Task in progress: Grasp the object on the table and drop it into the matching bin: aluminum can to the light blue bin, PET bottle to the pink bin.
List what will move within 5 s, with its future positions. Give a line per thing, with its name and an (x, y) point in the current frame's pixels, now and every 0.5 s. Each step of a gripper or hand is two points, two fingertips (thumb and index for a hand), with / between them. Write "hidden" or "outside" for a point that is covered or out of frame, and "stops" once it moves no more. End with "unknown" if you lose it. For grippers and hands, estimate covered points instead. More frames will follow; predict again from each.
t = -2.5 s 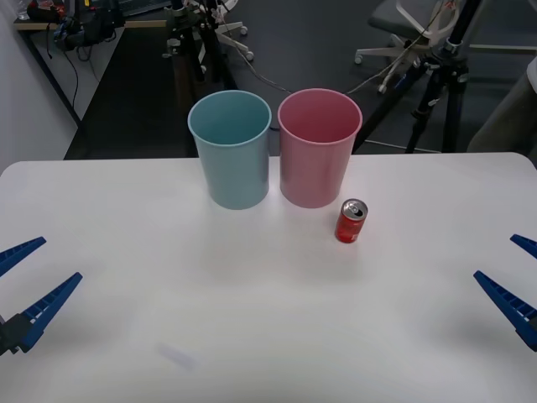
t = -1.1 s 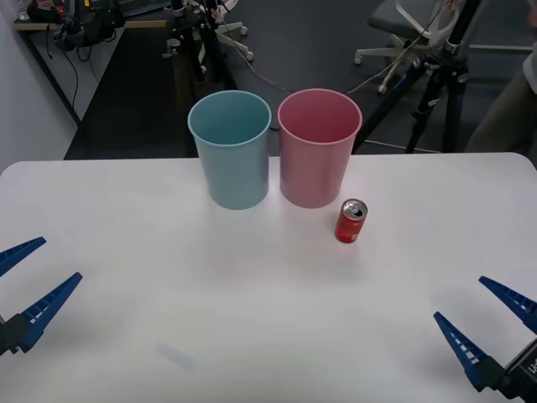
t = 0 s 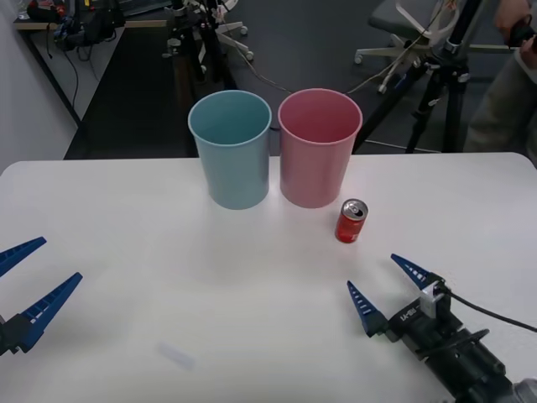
red aluminum soda can: (351, 221) (351, 221) (351, 221) (351, 221) (351, 221) (351, 221) (350, 221) (348, 223) (348, 221) (349, 216) (339, 199)
human hand on the left: (525, 18)/(508, 39) (521, 11)/(503, 32) (519, 7)/(501, 28) (520, 5)/(502, 24) (520, 3)/(502, 22) (520, 3)/(502, 21) (520, 2)/(502, 20) (520, 1)/(502, 19) (519, 1)/(504, 14) (518, 0)/(506, 8) outside
human hand on the right: (534, 38)/(535, 55) (532, 30)/(534, 49) (531, 24)/(533, 44) (531, 19)/(534, 40) (533, 16)/(534, 38) (533, 15)/(534, 38) (533, 15)/(535, 37) (533, 15)/(535, 37) (534, 13)/(535, 34) (534, 12)/(535, 30) outside
robot's right gripper: (353, 284)/(393, 260) (338, 262)/(378, 242) (328, 252)/(368, 235) (323, 234)/(362, 219) (320, 224)/(359, 209) (320, 225)/(358, 209) (324, 223)/(353, 211) (337, 217)/(340, 216) (337, 212)/(339, 211) (337, 208)/(339, 207) (330, 200)/(333, 199)

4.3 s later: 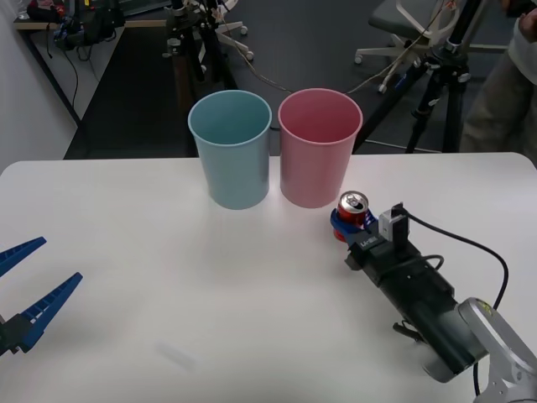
red aluminum soda can: (351, 217) (345, 213) (327, 171) (296, 118) (259, 75) (239, 61) (232, 58) hidden hidden hidden hidden
robot's right gripper: (339, 208)/(342, 206) (333, 205)/(336, 204) (319, 177)/(322, 176) (284, 106)/(288, 104) (247, 64)/(251, 63) (225, 54)/(228, 53) (219, 55)/(230, 51) (198, 62)/(249, 45) (202, 63)/(253, 47) (234, 84)/(282, 62) (318, 145)/(360, 111)

